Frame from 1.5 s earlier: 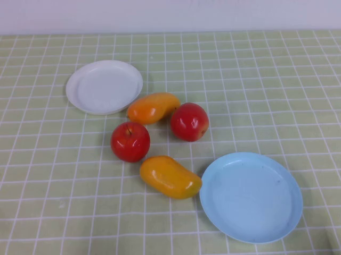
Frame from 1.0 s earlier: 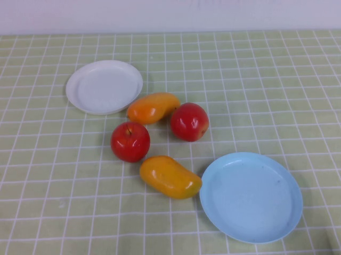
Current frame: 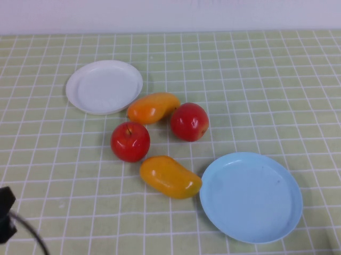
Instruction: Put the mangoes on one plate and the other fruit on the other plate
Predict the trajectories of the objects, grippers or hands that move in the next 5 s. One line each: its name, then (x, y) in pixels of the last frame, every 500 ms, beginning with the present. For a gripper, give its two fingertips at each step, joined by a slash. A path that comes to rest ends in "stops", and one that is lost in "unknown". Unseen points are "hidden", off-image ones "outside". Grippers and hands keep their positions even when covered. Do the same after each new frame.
red apple with stem: (131, 141) (131, 141) (131, 141) (131, 141) (131, 141) (131, 141) (130, 135) (118, 109) (87, 91) (84, 91) (99, 89)
robot's left gripper: (4, 197)/(4, 197) (50, 144)/(50, 144) (119, 127)/(119, 128) (112, 126)/(144, 139) (113, 123)/(144, 135) (117, 132)/(146, 142) (117, 133)/(143, 142) (100, 80)/(127, 93) (71, 70)/(97, 81) (72, 80)/(100, 90) (63, 46)/(96, 54)

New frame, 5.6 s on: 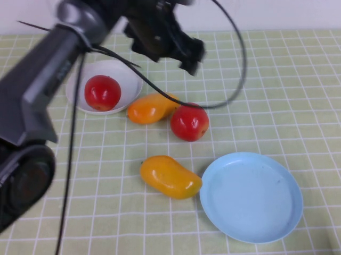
red apple with yellow patch: (190, 122) (190, 122) (190, 122) (191, 122) (193, 123) (192, 119) (158, 78) (107, 42) (84, 47) (86, 66) (91, 72)
robot's left gripper: (163, 60)/(195, 71) (190, 88)/(218, 111) (181, 97)/(206, 121) (182, 103)/(206, 124) (183, 112)/(206, 133) (185, 114)/(205, 131) (147, 57)/(169, 73) (91, 30)/(115, 40) (71, 45)/(96, 52) (71, 59)/(95, 66) (74, 65)/(102, 71)

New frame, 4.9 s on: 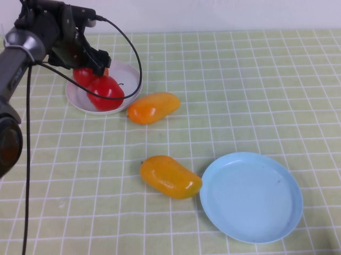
robot's left gripper: (74, 65)/(102, 72) (62, 45)/(94, 51) (68, 44)/(69, 44) outside outside outside outside outside outside stops

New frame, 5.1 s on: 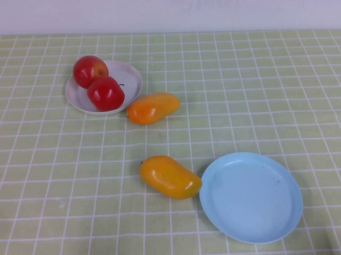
yellow mango: (170, 177) (170, 177) (170, 177) (170, 177) (170, 177) (171, 175) (173, 172) (186, 171) (228, 178) (242, 186) (237, 196)
robot's right gripper: outside outside outside outside (261, 184)/(264, 181) (163, 176)/(183, 146) (162, 187)/(180, 159) (163, 179)/(181, 159) (214, 173)/(244, 162) (218, 197)/(254, 189) (199, 152)/(234, 138)

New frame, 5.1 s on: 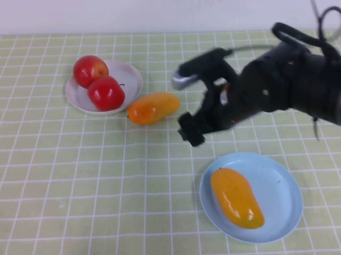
orange mango: (153, 108) (153, 108) (153, 108) (153, 107) (152, 107) (152, 108) (155, 113) (164, 120) (196, 132) (222, 136) (220, 135)
robot's right gripper: (185, 134)/(216, 116) (172, 112)/(179, 79) (160, 111)/(162, 82) (164, 120)/(161, 93) (152, 108)/(155, 81) (149, 121)/(153, 95) (156, 119)/(159, 102) (166, 137)/(170, 123) (148, 98)/(174, 88) (202, 116)/(233, 109) (208, 121)/(235, 105)

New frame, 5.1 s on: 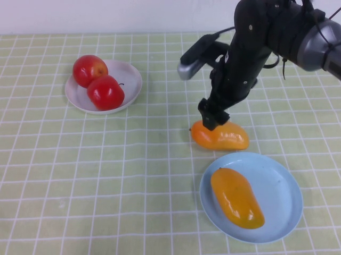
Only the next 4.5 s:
orange mango: (220, 135) (221, 136) (222, 134) (222, 122) (256, 140) (272, 171) (275, 177) (278, 177) stops
robot's right gripper: (210, 125)/(229, 103) (210, 146)/(216, 120) (211, 147)/(216, 121) (212, 141)/(219, 122) (235, 127)/(262, 118) (259, 171)/(287, 166) (253, 167)/(290, 162) (314, 167)/(315, 167) outside outside

